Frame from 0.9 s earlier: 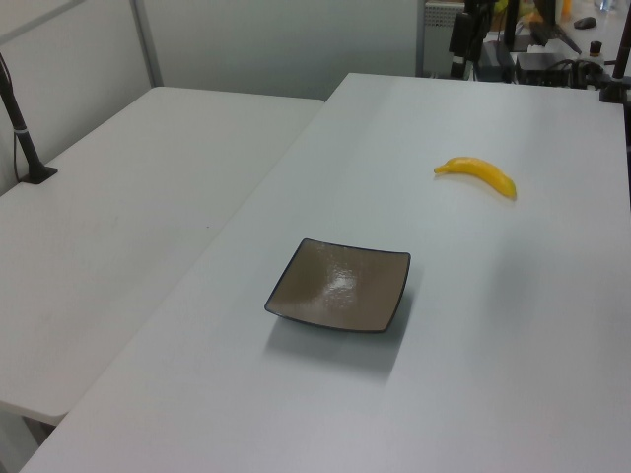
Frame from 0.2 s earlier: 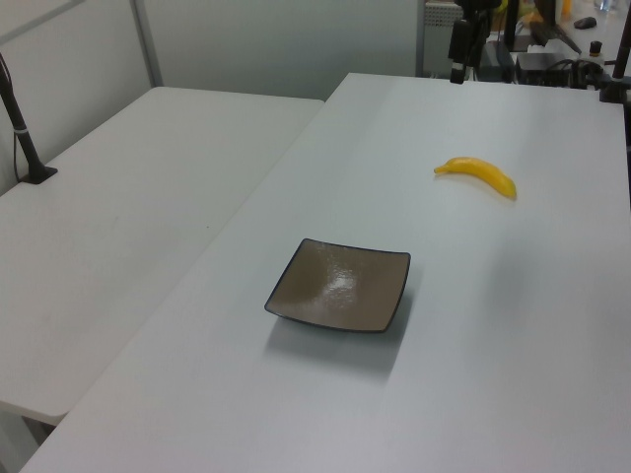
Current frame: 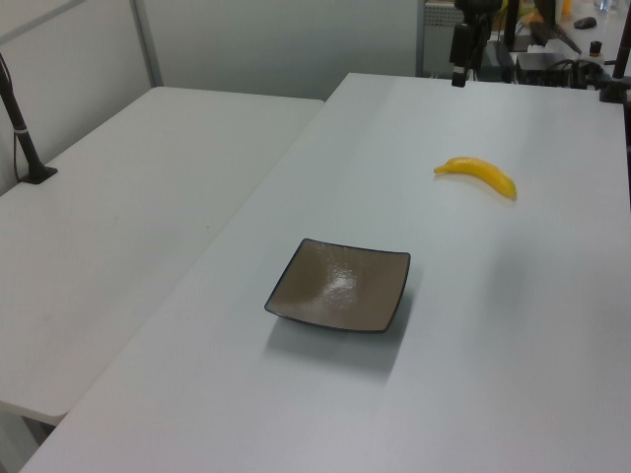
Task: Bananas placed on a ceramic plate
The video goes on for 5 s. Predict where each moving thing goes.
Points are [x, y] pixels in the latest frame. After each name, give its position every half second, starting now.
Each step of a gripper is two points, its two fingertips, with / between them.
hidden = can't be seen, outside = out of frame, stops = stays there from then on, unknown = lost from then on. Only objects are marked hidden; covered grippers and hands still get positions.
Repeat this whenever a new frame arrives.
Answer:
yellow banana: [478, 171] [478, 171] [478, 171] [478, 171] [478, 171] [478, 171] [482, 173] [482, 169] [472, 140] [447, 113] [401, 146]
black robot gripper: [458, 85]/[475, 69] [459, 82]/[476, 66] [459, 98]/[475, 80] [462, 133]/[478, 115] [468, 166]/[483, 146] [472, 177]/[485, 159] [475, 177]/[484, 164] [474, 174]/[481, 162] [463, 145]/[471, 134] [437, 118]/[446, 106] [392, 151]/[406, 138]

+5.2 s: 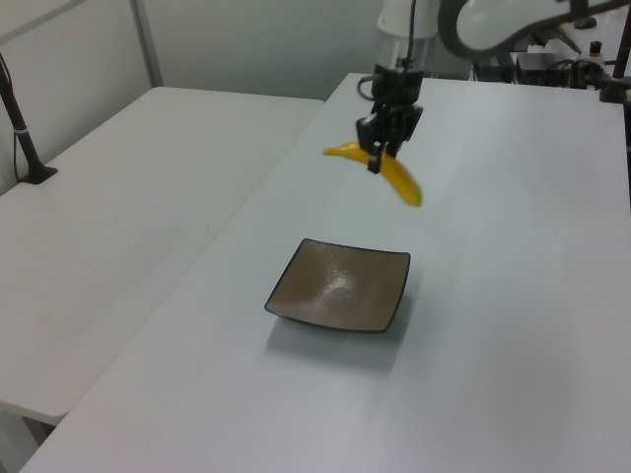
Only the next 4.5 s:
yellow banana: [381, 168] [343, 213] [332, 253] [331, 273] [339, 280] [347, 280] stops
black robot gripper: [373, 171]/[388, 158] [336, 216]/[355, 204] [326, 256]/[345, 244] [323, 276]/[344, 264] [319, 282]/[350, 270] [313, 277]/[354, 265] [343, 203]/[385, 192] [400, 110]/[438, 98] [459, 79]/[480, 62] [463, 100]/[478, 81]

